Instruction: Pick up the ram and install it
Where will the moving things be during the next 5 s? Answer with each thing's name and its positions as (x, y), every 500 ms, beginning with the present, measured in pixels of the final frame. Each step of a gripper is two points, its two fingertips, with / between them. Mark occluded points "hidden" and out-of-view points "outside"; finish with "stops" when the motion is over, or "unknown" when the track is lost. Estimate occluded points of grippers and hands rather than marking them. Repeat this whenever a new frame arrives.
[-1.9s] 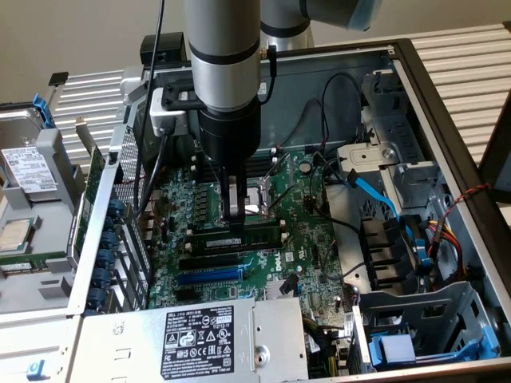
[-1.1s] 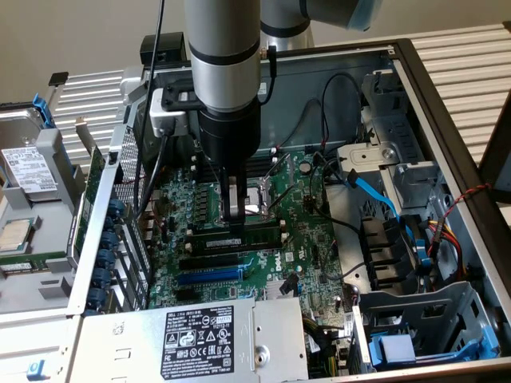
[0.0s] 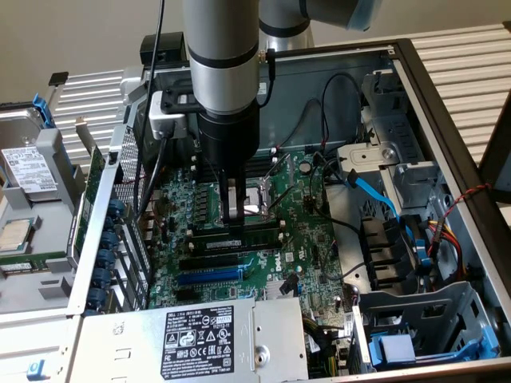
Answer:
black two-finger gripper: (236, 235)/(236, 232) (236, 235)/(236, 232) (235, 233)/(235, 230) (234, 226)/(234, 223) stops

